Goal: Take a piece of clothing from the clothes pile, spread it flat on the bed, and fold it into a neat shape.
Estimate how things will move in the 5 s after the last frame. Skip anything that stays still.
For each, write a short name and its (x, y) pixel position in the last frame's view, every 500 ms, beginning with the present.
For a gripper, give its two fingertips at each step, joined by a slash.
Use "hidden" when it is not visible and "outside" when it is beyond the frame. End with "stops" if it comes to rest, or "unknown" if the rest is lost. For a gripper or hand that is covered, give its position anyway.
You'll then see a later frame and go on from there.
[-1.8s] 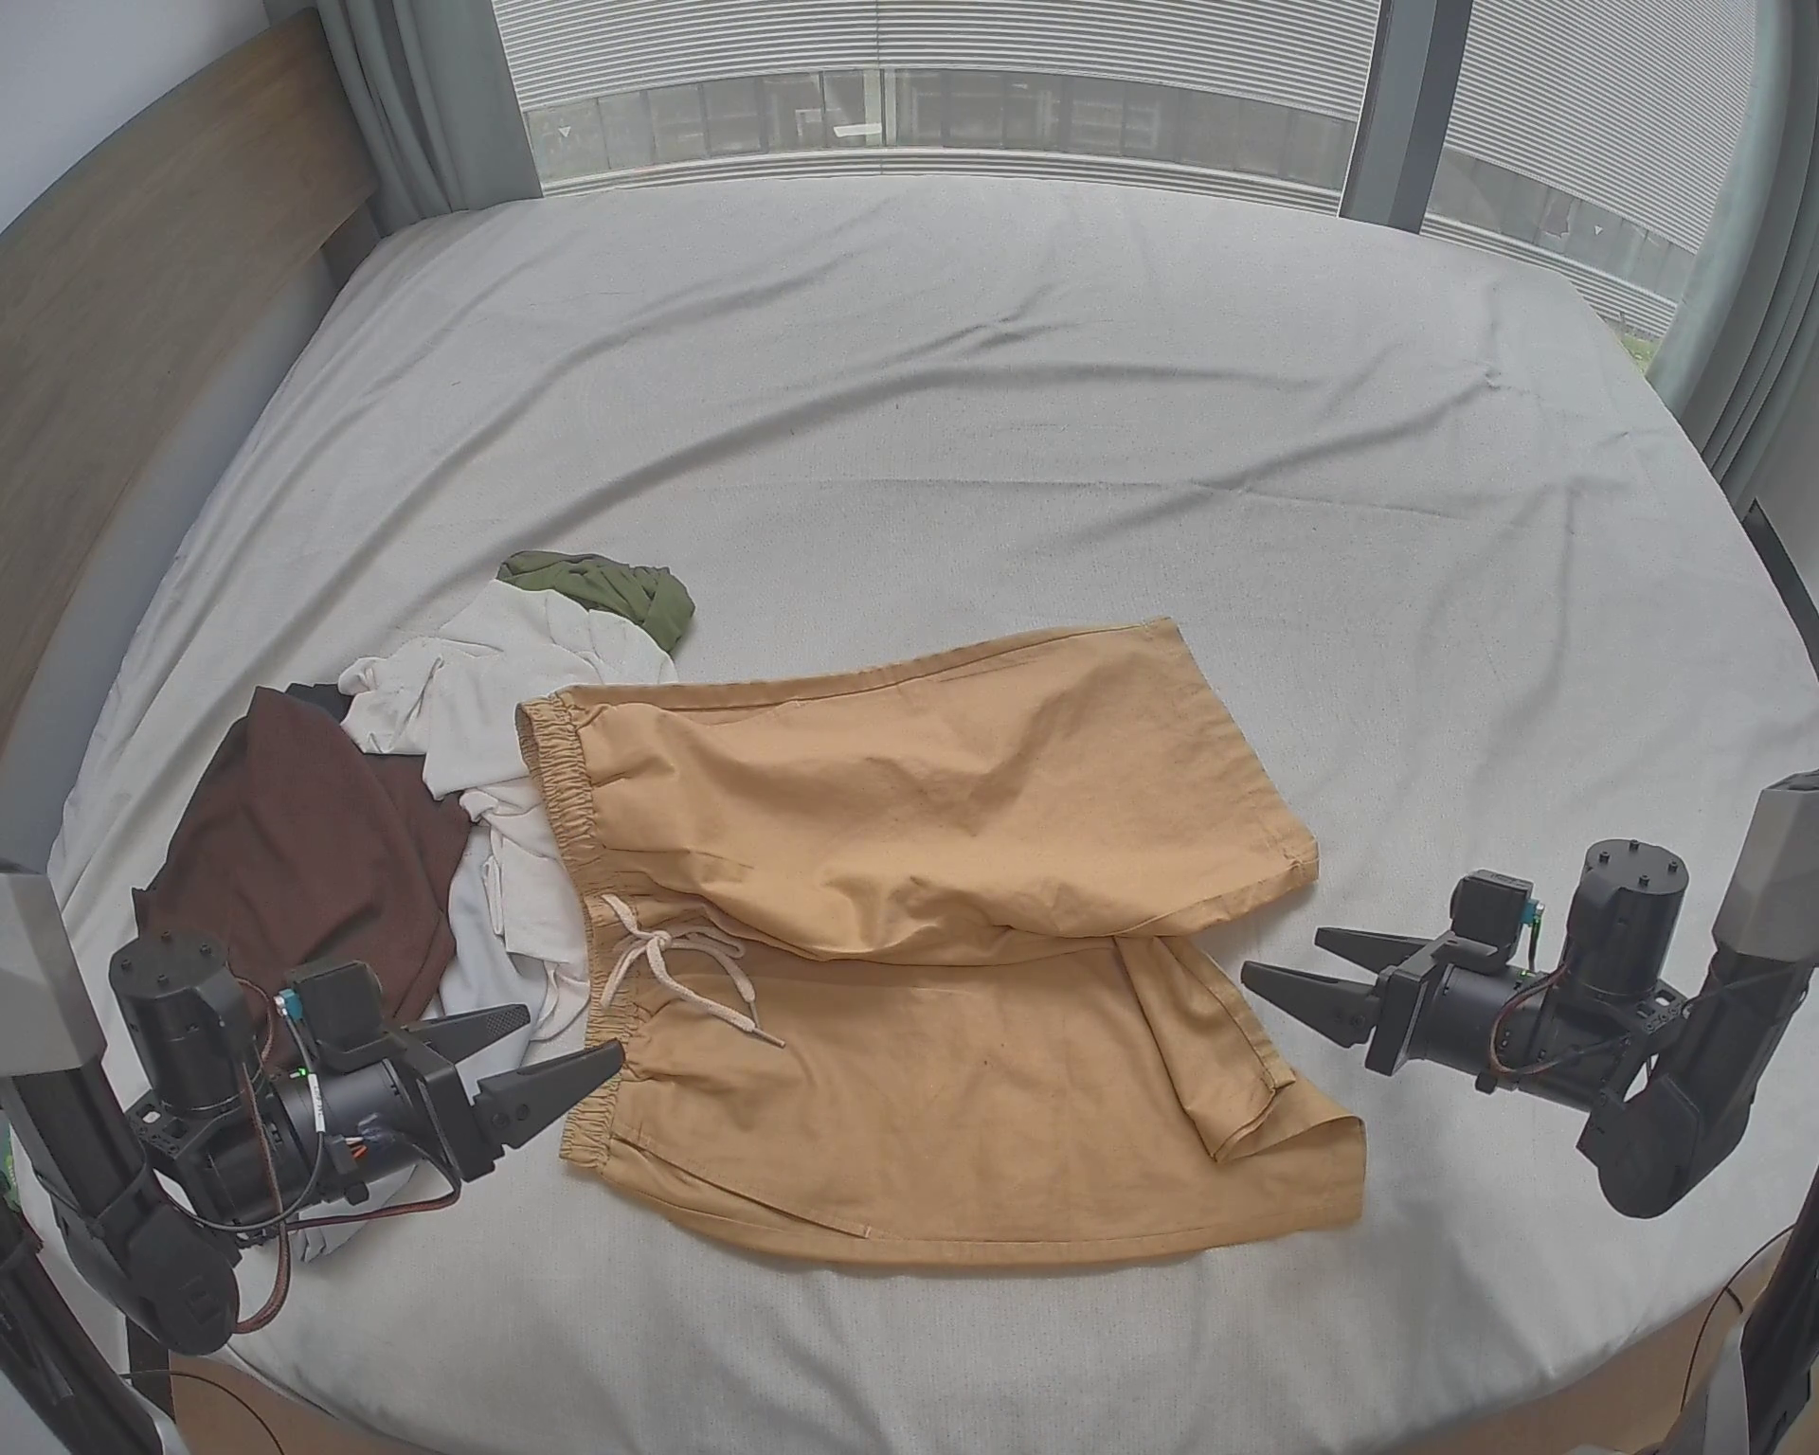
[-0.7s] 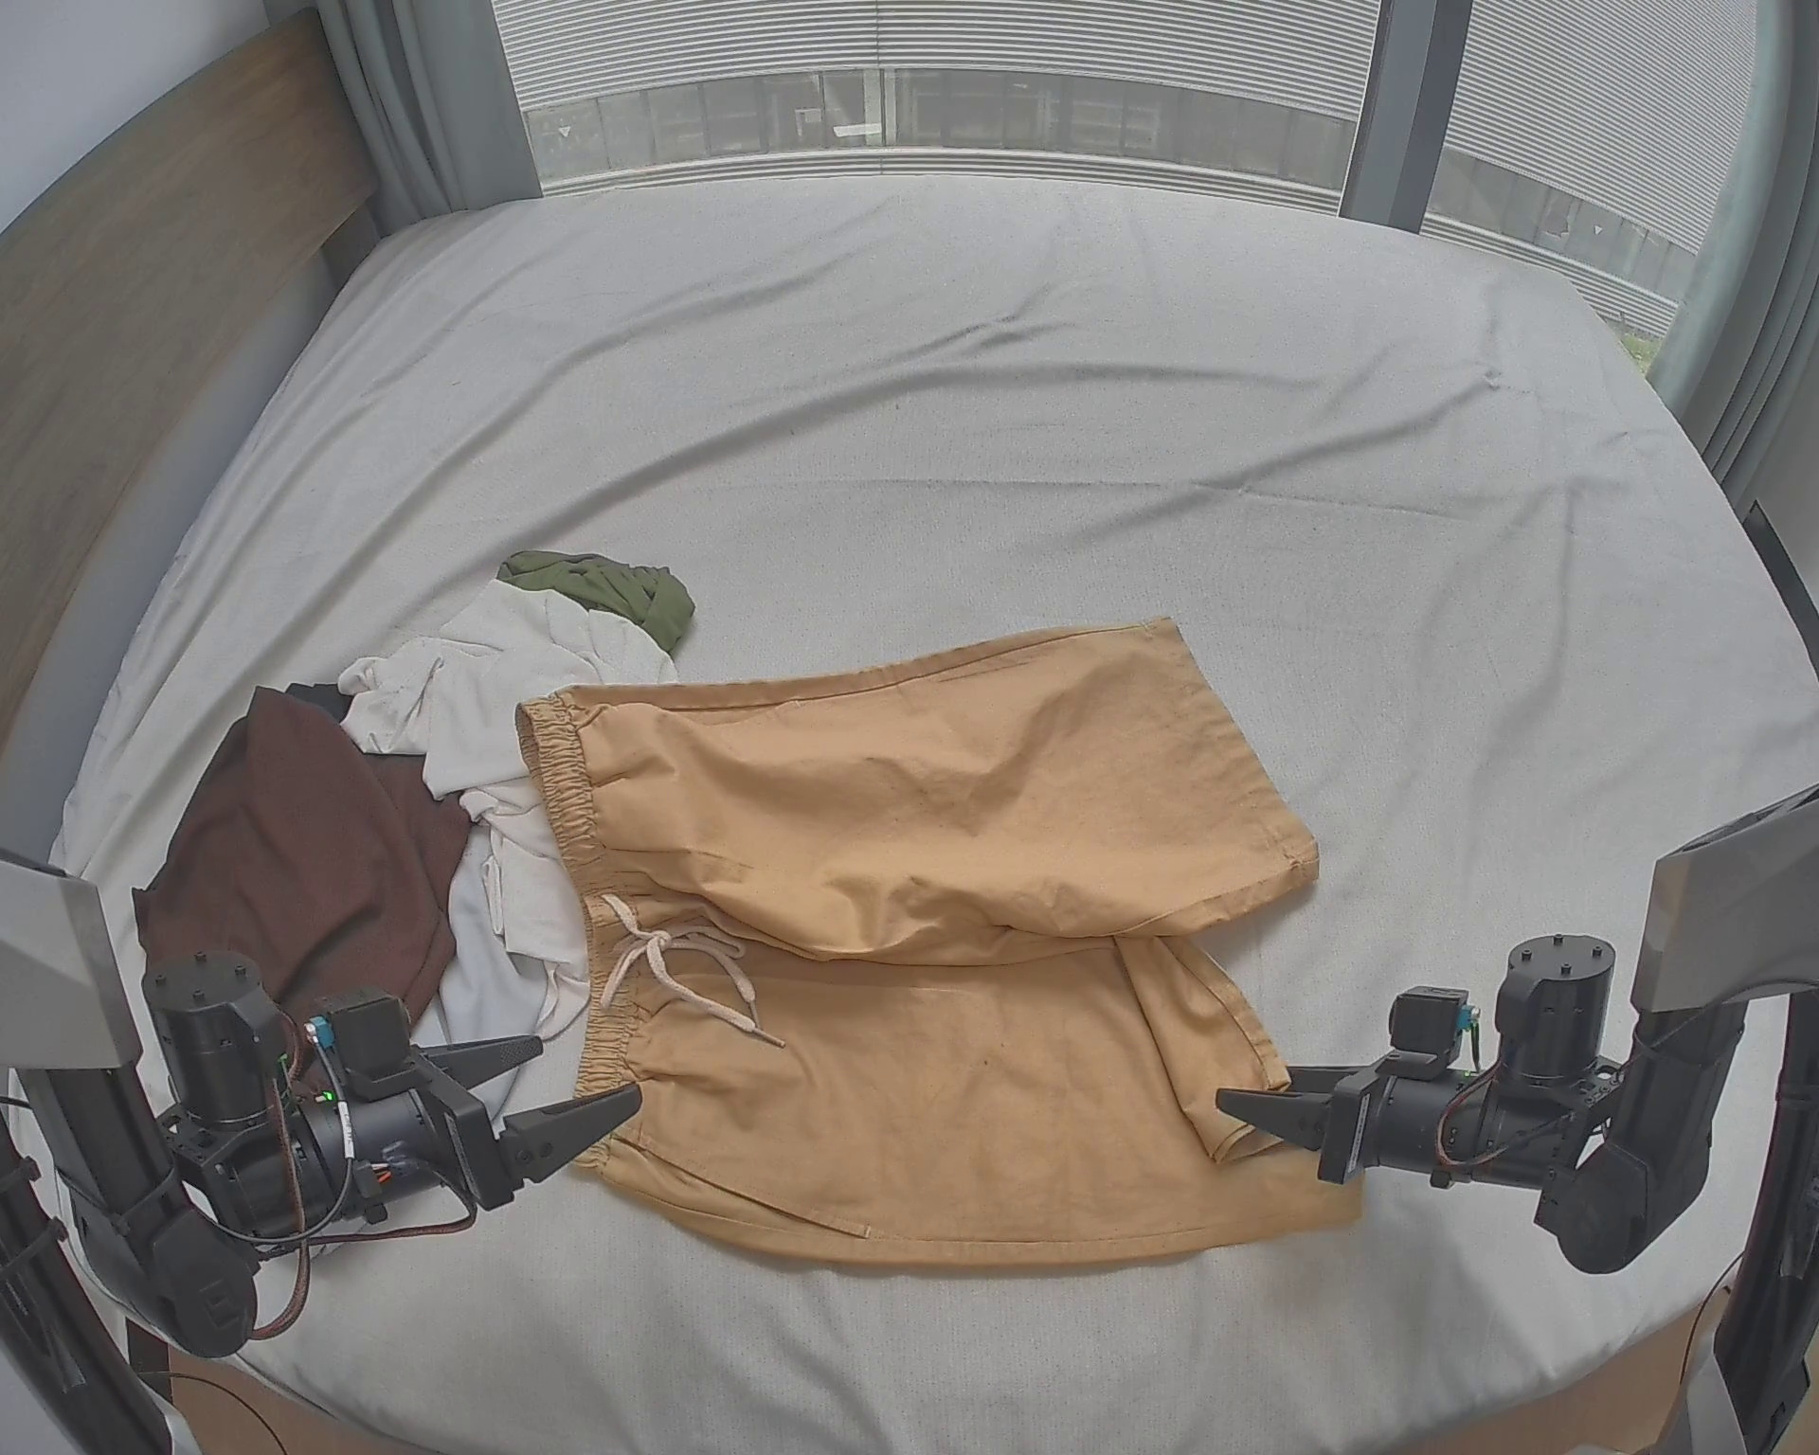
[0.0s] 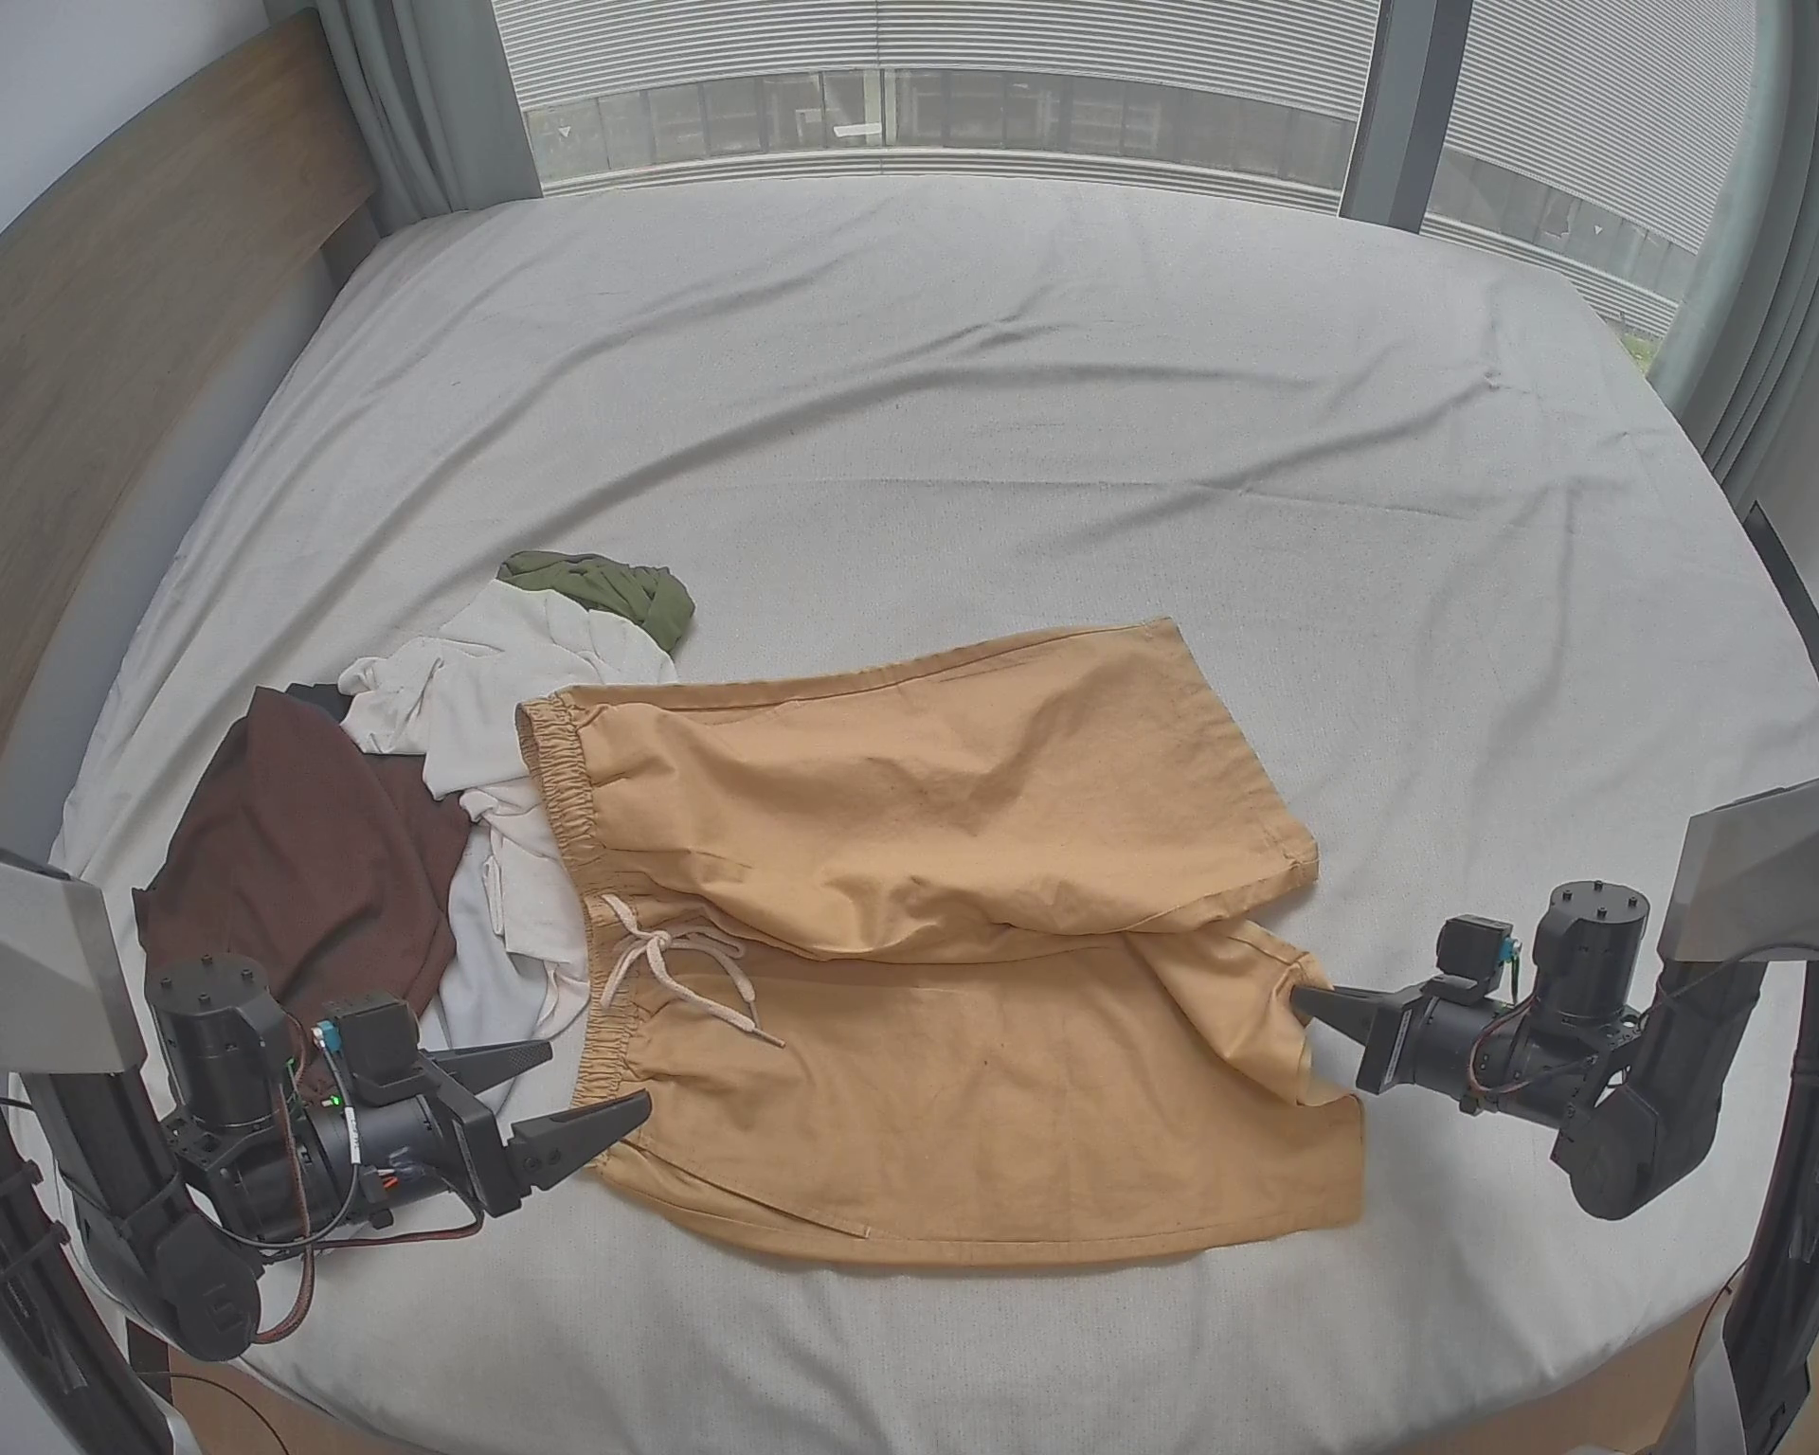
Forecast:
robot's left gripper: (548, 1048)/(643, 1100) (554, 1064)/(648, 1117) (553, 1090)/(647, 1143) (545, 1106)/(638, 1152) (534, 1137)/(625, 1172) (547, 1167)/(637, 1196) (559, 1151)/(643, 1175) (598, 1154)/(604, 1156) stops
robot's right gripper: (1301, 979)/(1306, 978) (1320, 924)/(1325, 923) (1309, 897)/(1343, 893) (1306, 832)/(1386, 822) (1262, 846)/(1345, 826) (1256, 847)/(1339, 826) (1253, 850)/(1337, 829) (1259, 886)/(1345, 857) (1282, 1054)/(1371, 1011) (1286, 1194)/(1374, 1139) (1272, 1232)/(1360, 1181)

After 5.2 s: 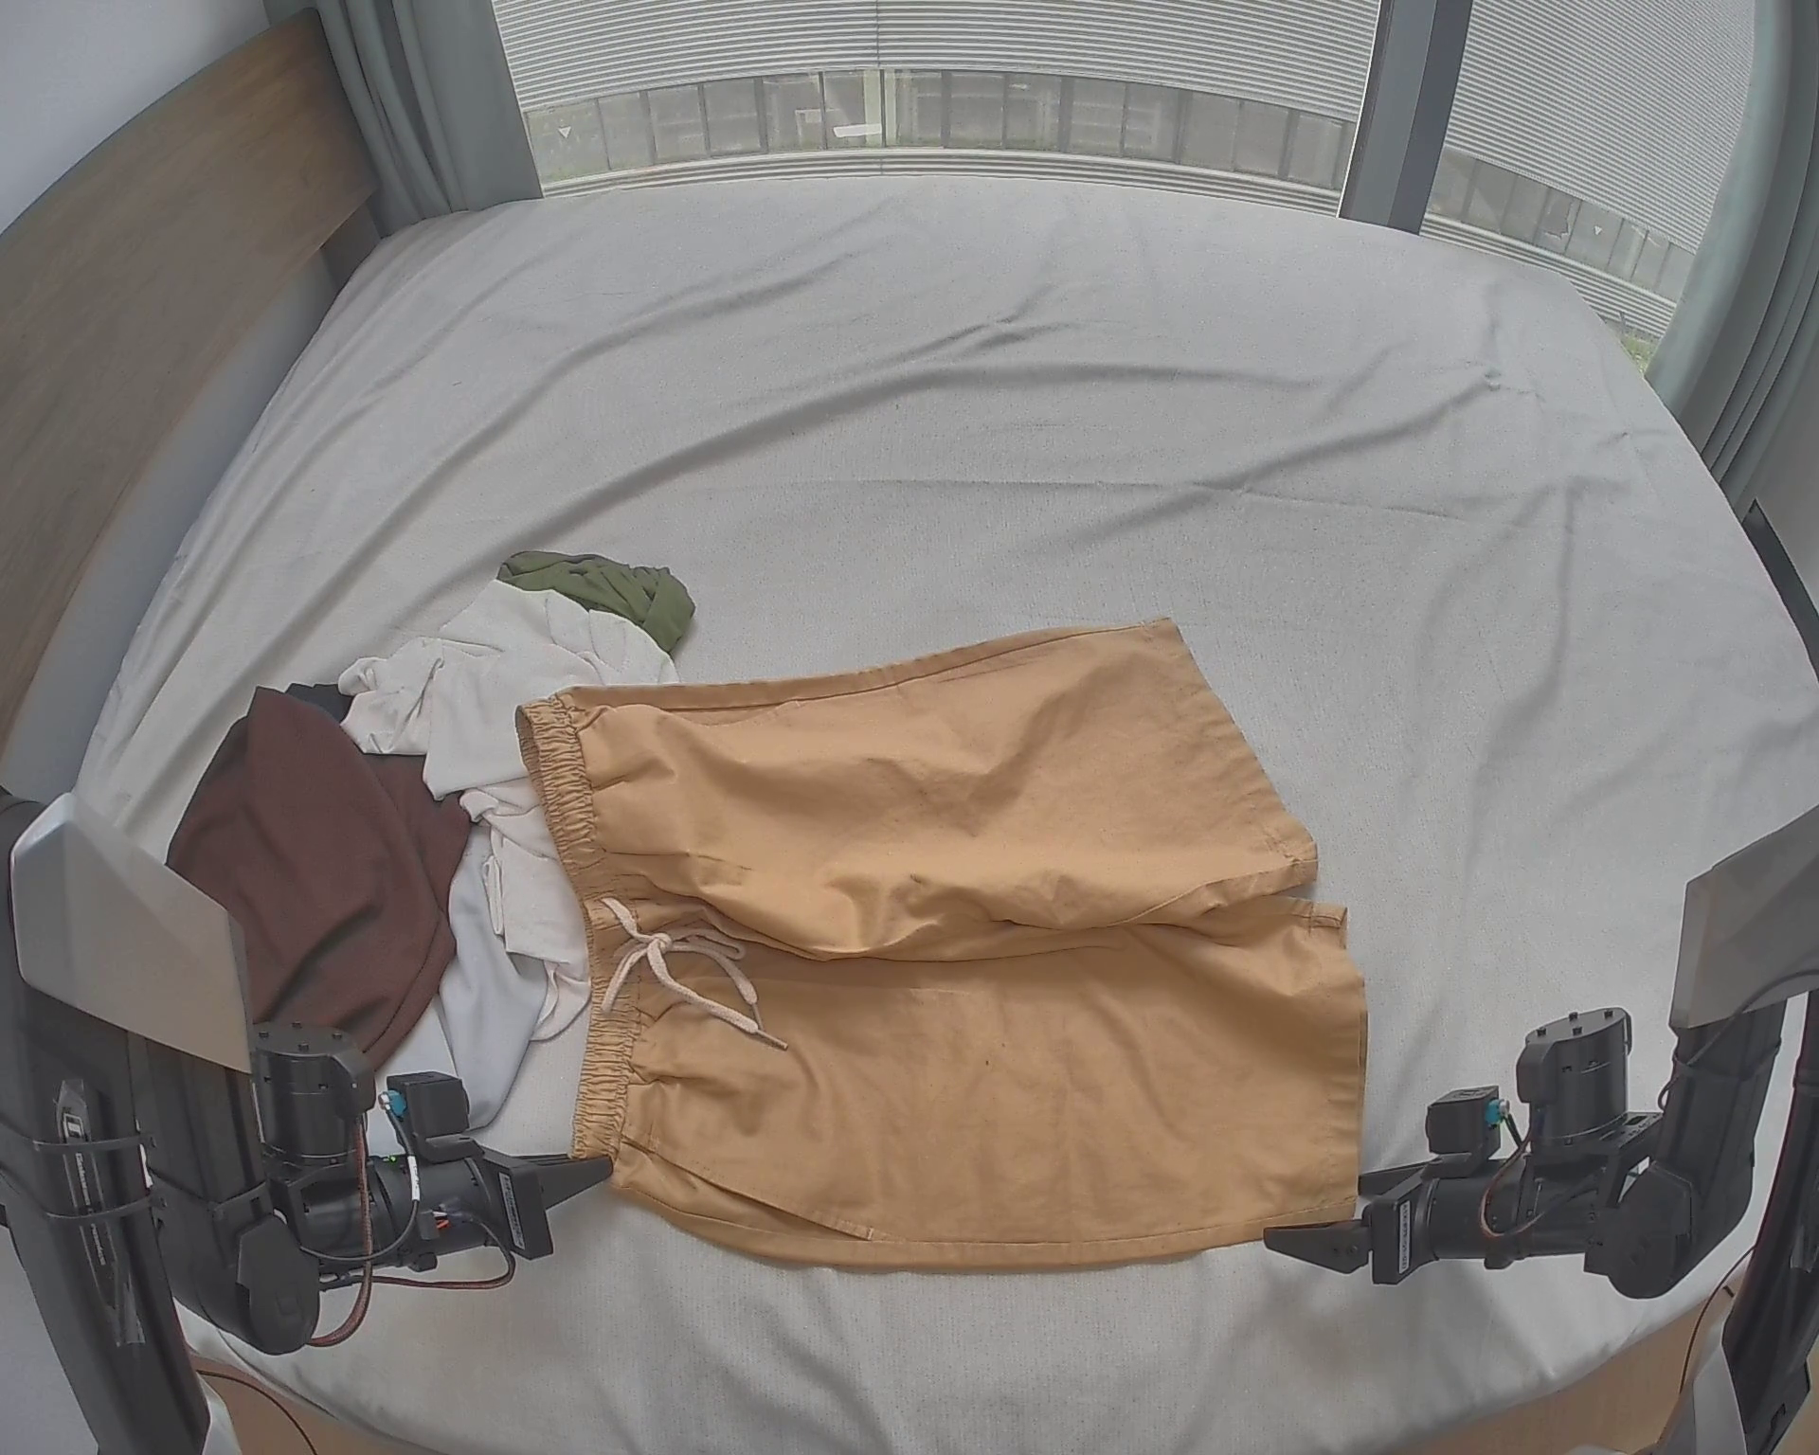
tan shorts: (946, 949) (946, 952) (946, 955) (943, 954) (939, 952) (941, 918) (939, 877) (938, 847) (941, 827) (951, 816) (956, 809)
robot's left gripper: (601, 1163)/(608, 1165) (601, 1163)/(608, 1165) (574, 1183)/(580, 1185) (557, 1238)/(563, 1240) (551, 1165)/(557, 1168) (559, 1045)/(565, 1046) (557, 943)/(562, 943) (536, 841)/(540, 839) (522, 808)/(526, 805) (524, 806)/(528, 804) (521, 779)/(526, 776)
robot's right gripper: (1269, 1226)/(1355, 1178) (1313, 1199)/(1319, 1196) (1305, 1227)/(1310, 1224) (1304, 1257)/(1309, 1254) (1311, 1228)/(1316, 1224) (1313, 1039)/(1318, 1035) (1325, 909)/(1330, 907) (1337, 836)/(1341, 835) (1366, 803)/(1370, 802) (1374, 715)/(1378, 715) (1323, 634)/(1328, 634)

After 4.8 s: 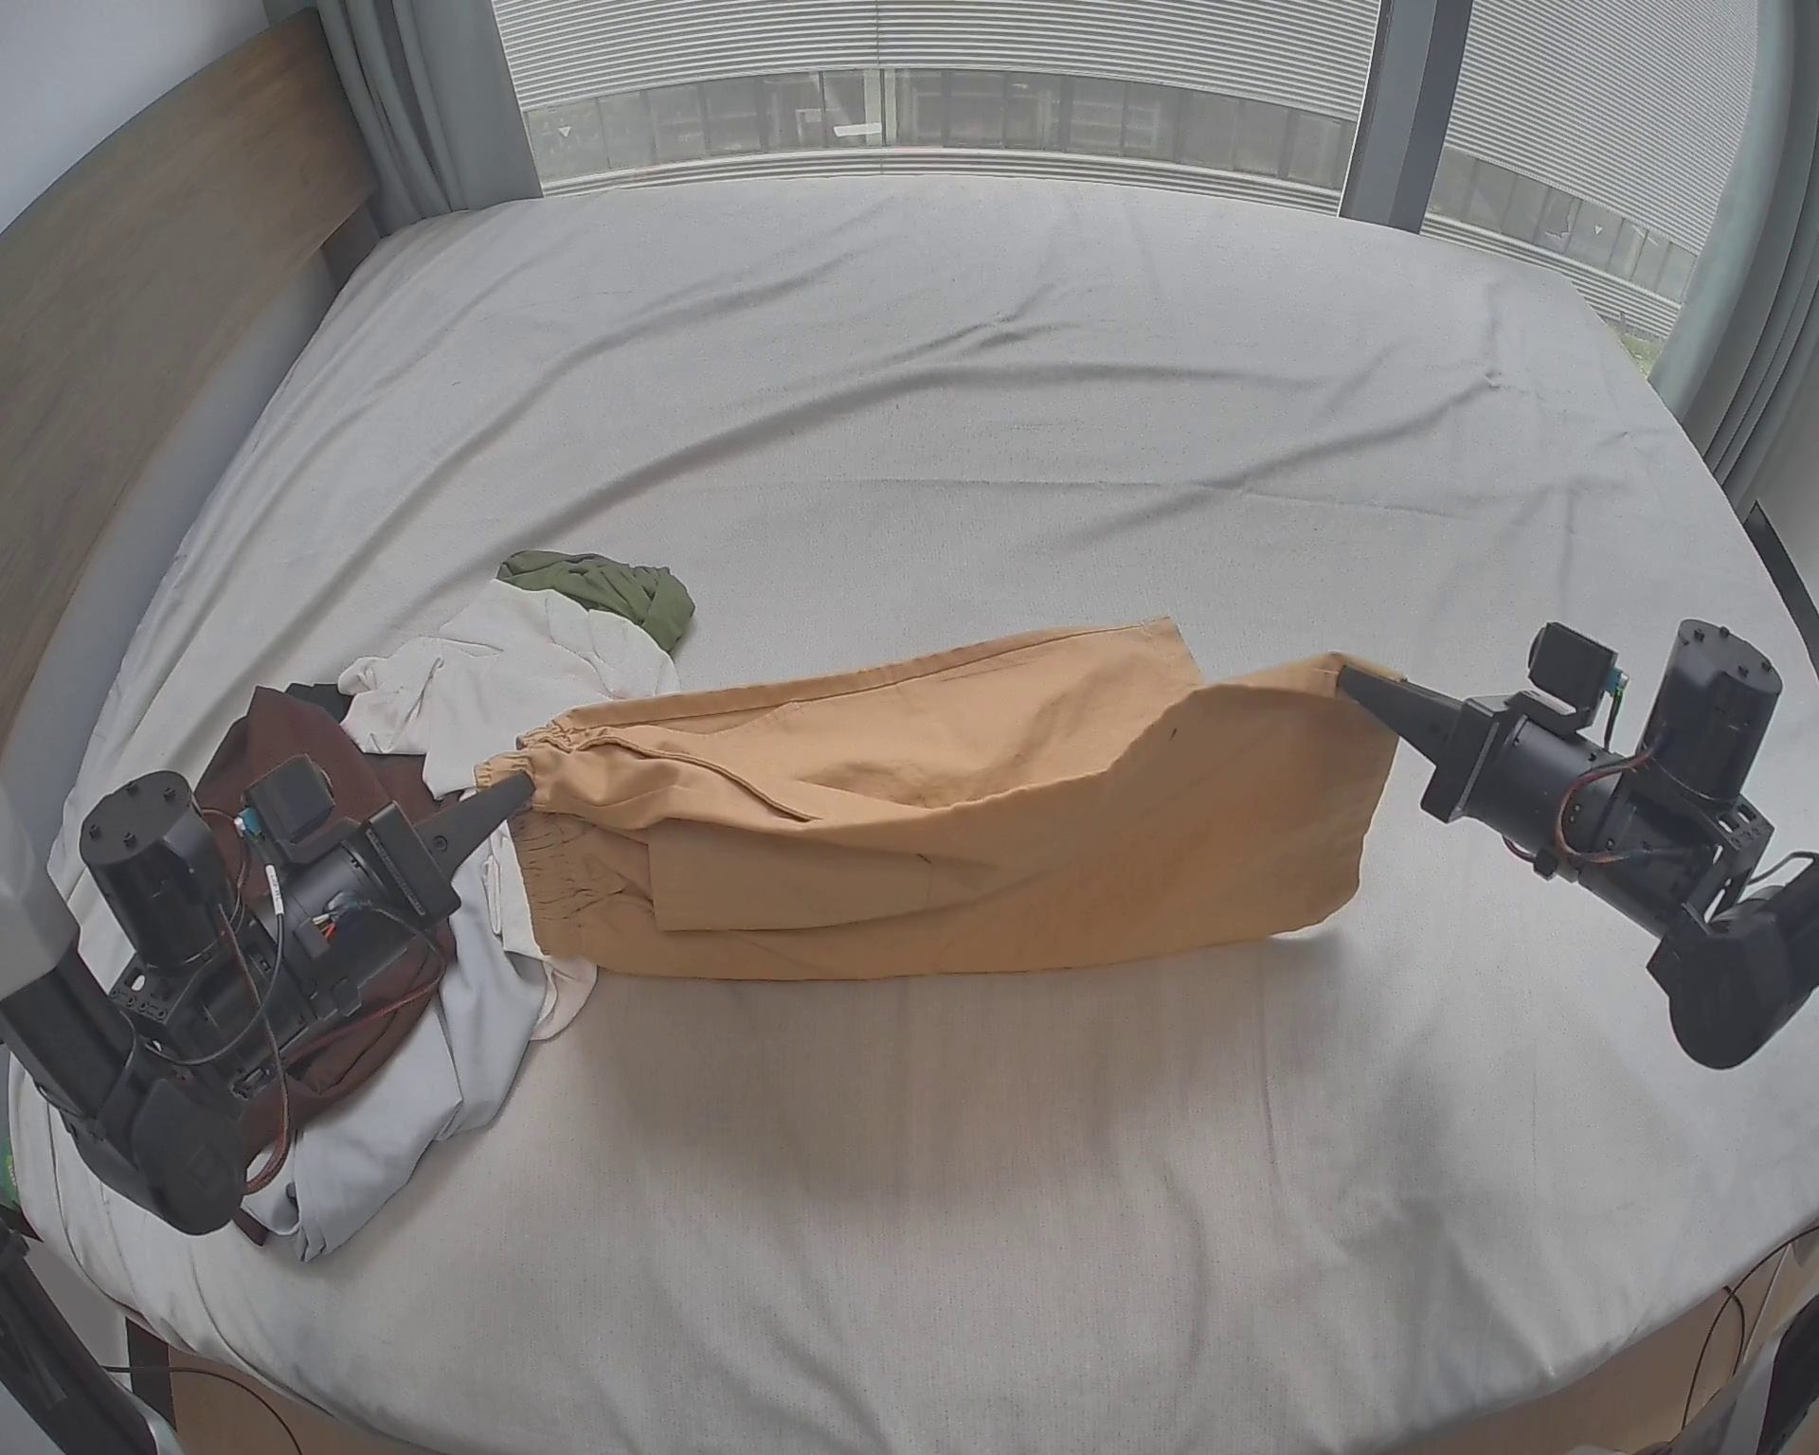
tan shorts: (958, 813) (954, 802) (950, 792) (942, 795) (932, 800) stops
robot's left gripper: (519, 784)/(524, 781) (519, 768)/(524, 764) (523, 753)/(528, 749) (527, 754)/(532, 750) (509, 753)/(522, 742) (455, 743)/(528, 677) (488, 778)/(562, 733) (507, 836)/(607, 846) (514, 846)/(614, 855) stops
robot's right gripper: (1346, 658)/(1351, 658) (1295, 596)/(1300, 597) (1250, 585)/(1255, 585) (1226, 583)/(1231, 584) (1192, 570)/(1218, 573) (1184, 587)/(1269, 601) (1252, 738)/(1321, 761) (1226, 842)/(1301, 854) (1202, 905)/(1279, 916) (1173, 903)/(1256, 915) (1130, 876)/(1210, 883)

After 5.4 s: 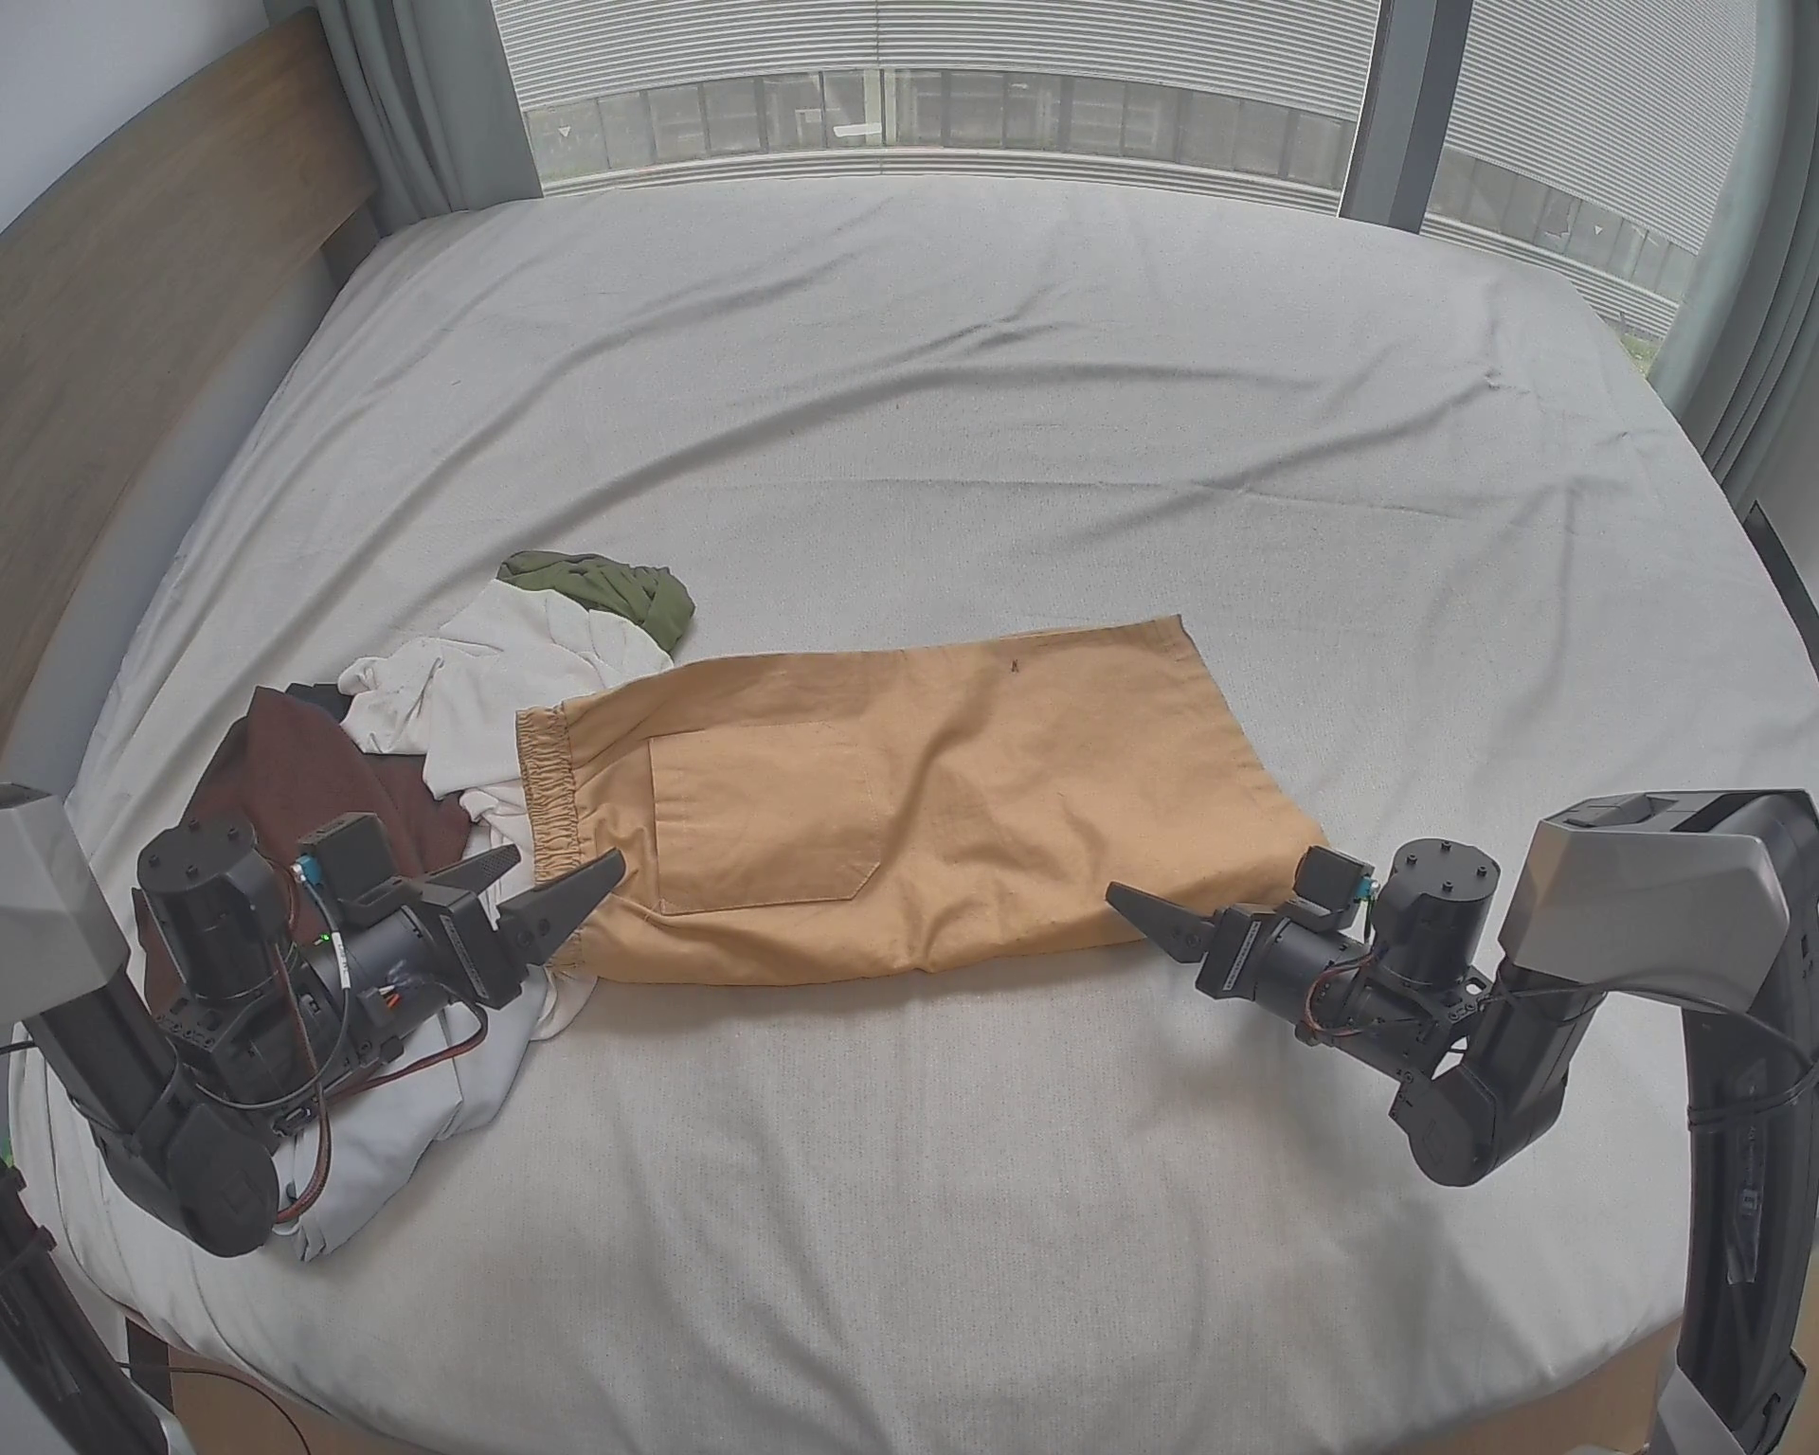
tan shorts: (921, 807) (921, 807) (947, 844) (979, 887) (1015, 935) (1040, 963) stops
robot's left gripper: (515, 850)/(614, 860) (517, 851)/(617, 861) (514, 846)/(613, 853) (523, 851)/(622, 860) (527, 856)/(627, 865) (538, 870)/(639, 881) (546, 884)/(646, 897) (566, 929)/(661, 928) (597, 976)/(691, 965) (618, 1000)/(712, 974) (660, 1038)/(751, 1004)
robot's right gripper: (1115, 883)/(1194, 890) (1119, 883)/(1183, 890) (1184, 951)/(1188, 951) (1220, 1000)/(1224, 1000) (1275, 1076)/(1279, 1074) (1272, 1112)/(1310, 1097) (1197, 1236)/(1292, 1179) (1086, 1302)/(1171, 1209) (1140, 1089)/(1217, 1015) (1160, 1063)/(1235, 994) (1155, 1068)/(1231, 998)

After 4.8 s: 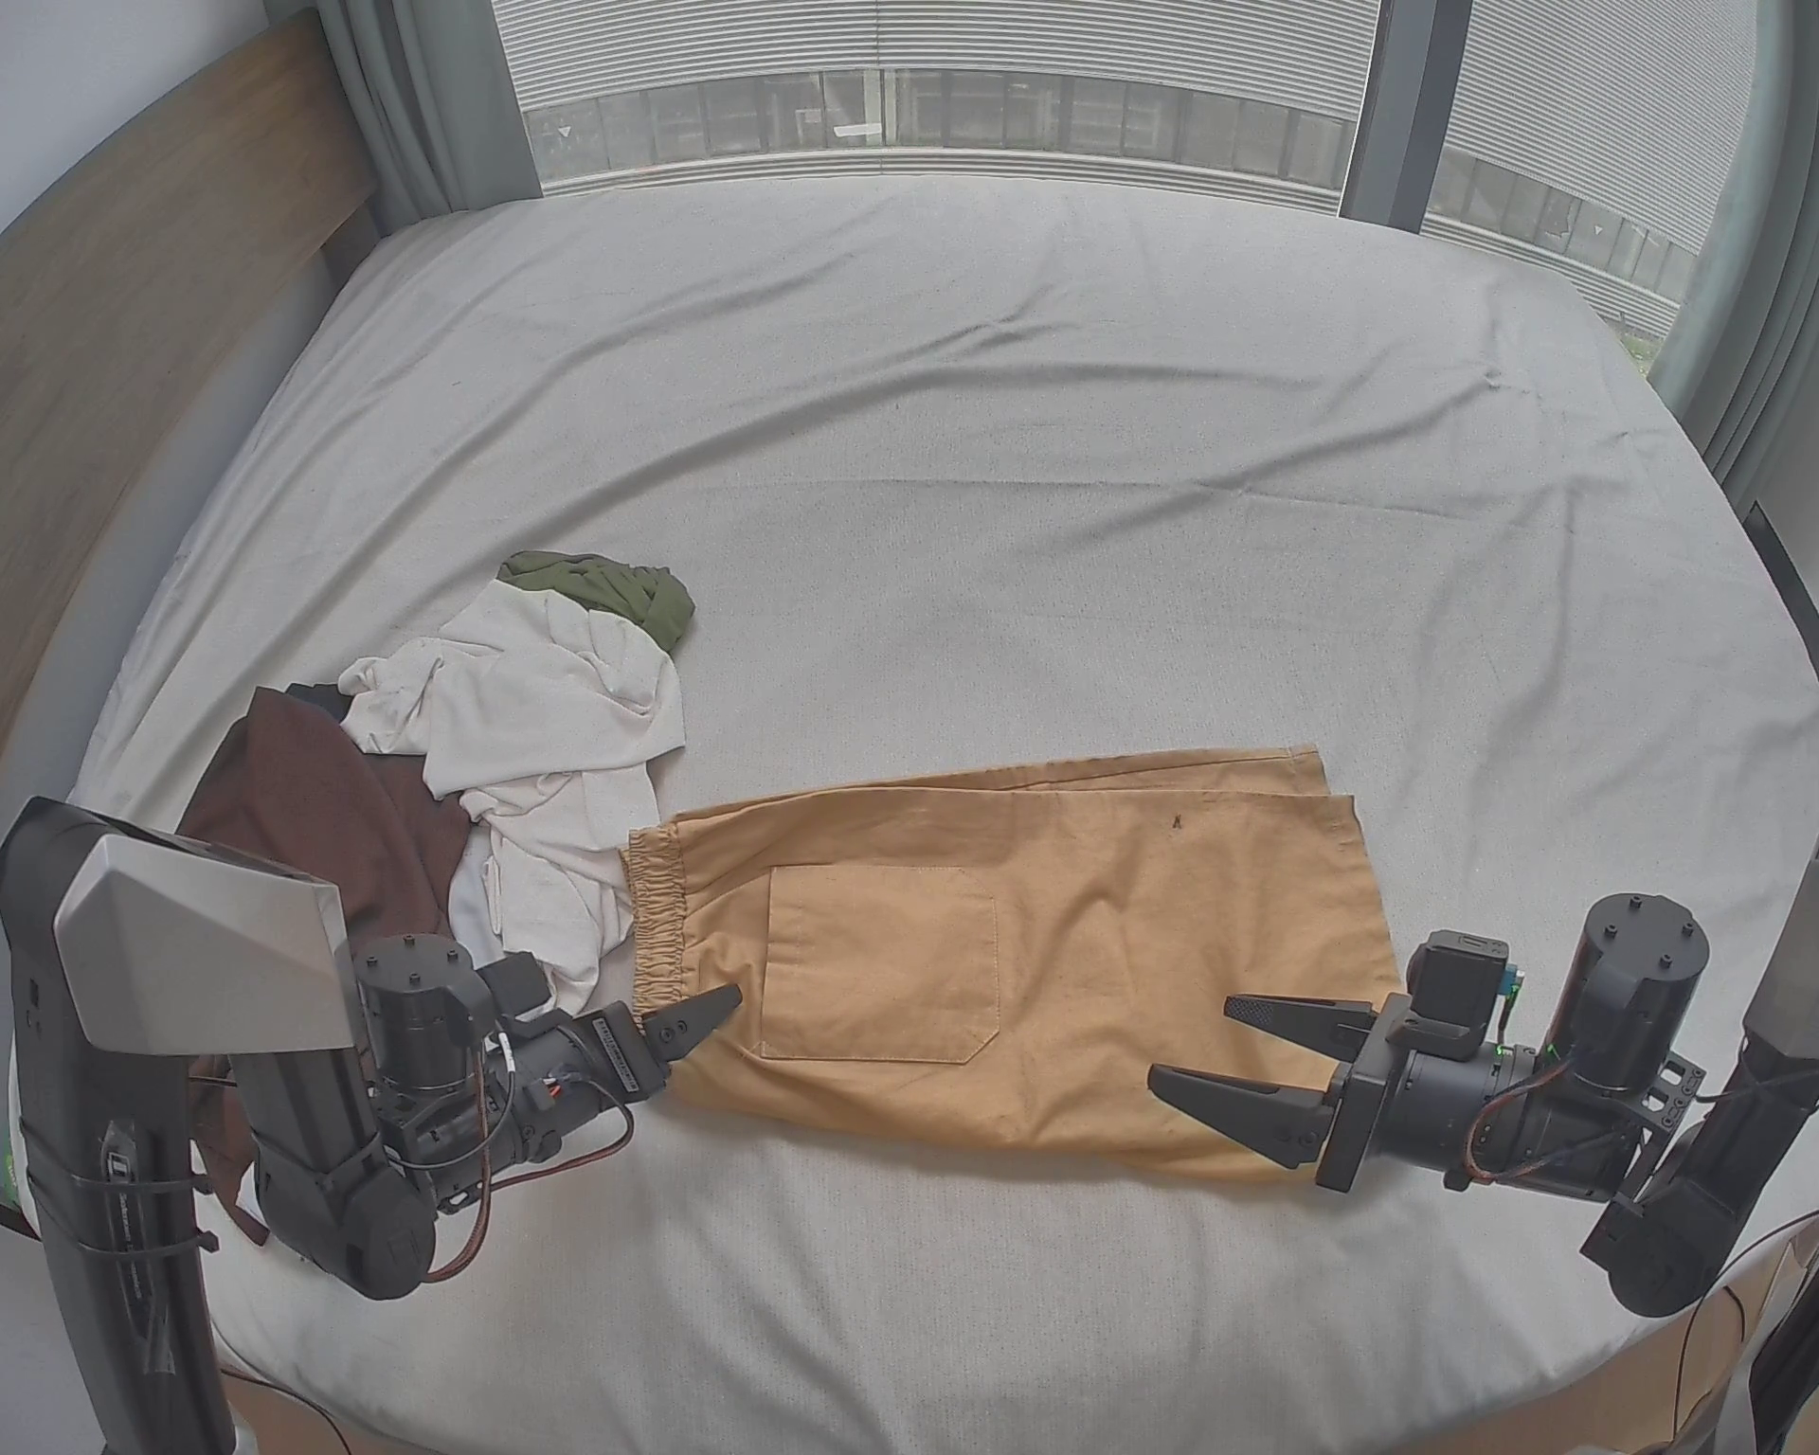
tan shorts: (1040, 966) (1040, 966) (1040, 966) (1040, 966) (1043, 966) (1040, 966) (1025, 970) (983, 975) (927, 977) (884, 978) (918, 972)
robot's left gripper: (644, 1026)/(737, 997) (681, 1040)/(763, 990) (687, 987)/(759, 924) (694, 976)/(744, 931) (714, 960)/(724, 952) (707, 960)/(718, 953) (682, 970)/(694, 966) (631, 956)/(643, 953) (549, 937)/(561, 932) (515, 934)/(527, 931) (613, 896)/(625, 894)
robot's right gripper: (1157, 1065)/(1233, 995) (1153, 1073)/(1230, 1002) (1143, 1089)/(1222, 1018) (1137, 1097)/(1216, 1027) (1132, 1107)/(1211, 1036) (1125, 1120)/(1204, 1049) (1126, 1121)/(1207, 1048) stops

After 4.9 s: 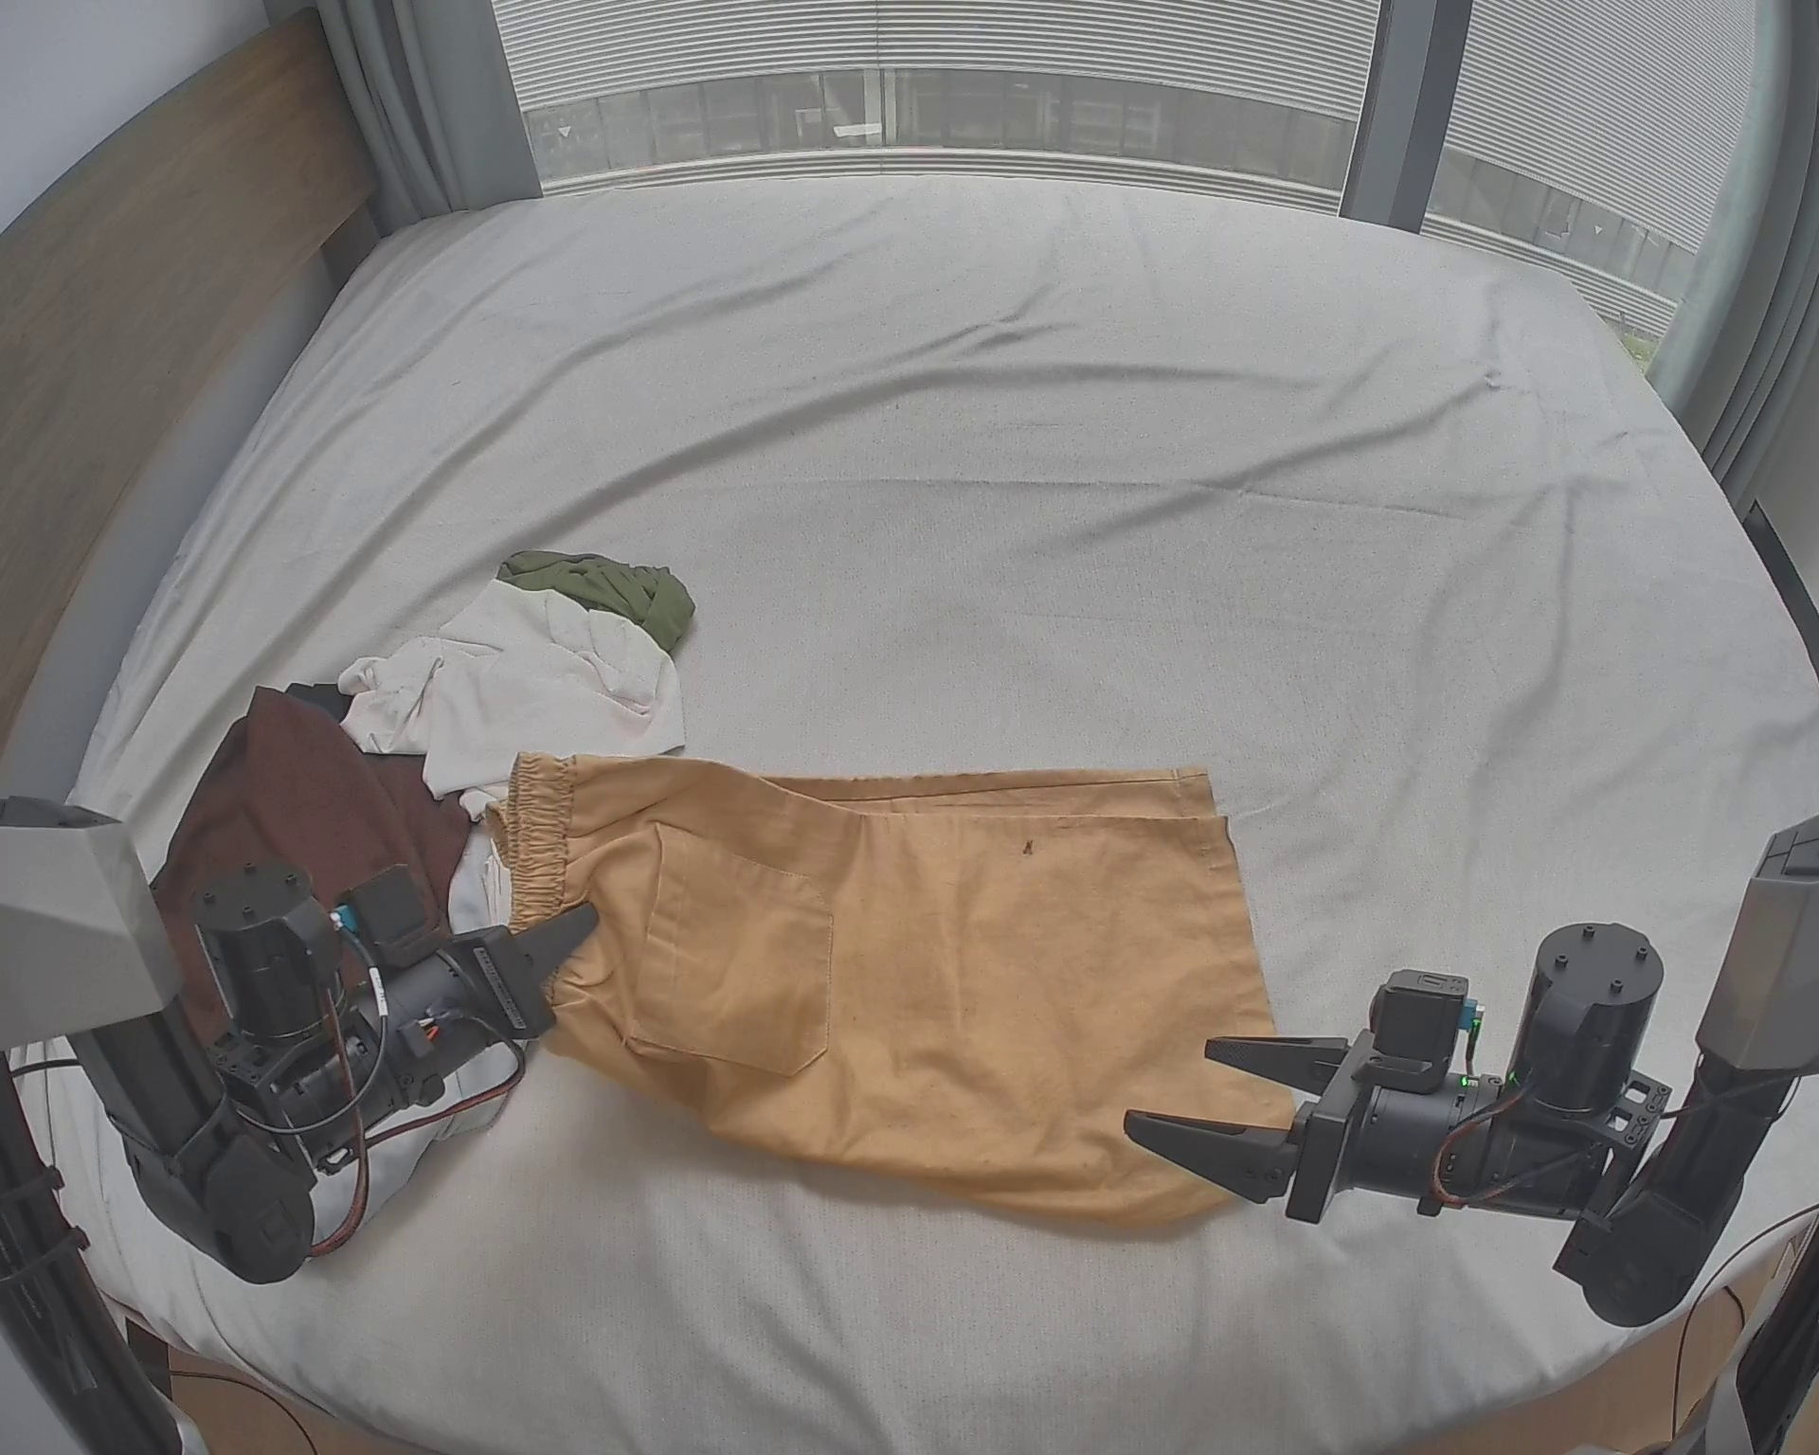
tan shorts: (907, 975) (964, 963) (1016, 975) (1069, 986) stops
robot's left gripper: (589, 909)/(601, 907) (780, 865)/(794, 864) (991, 888)/(1007, 887) (1067, 927)/(1083, 927) (1062, 945)/(1121, 944) (983, 943)/(1114, 935) (758, 900)/(887, 903) (731, 894)/(863, 919) (711, 870)/(848, 906) (695, 870)/(831, 904) (695, 872)/(830, 907)
robot's right gripper: (1132, 1110)/(1213, 1038) (1150, 1058)/(1229, 993) (1232, 855)/(1299, 821) (1266, 797)/(1328, 770) (1269, 793)/(1331, 766) (1282, 841)/(1348, 815) (1272, 976)/(1349, 940) (1273, 1069)/(1354, 1037) (1244, 1119)/(1327, 1088) (1202, 1126)/(1283, 1104) (1154, 1097)/(1229, 1100)

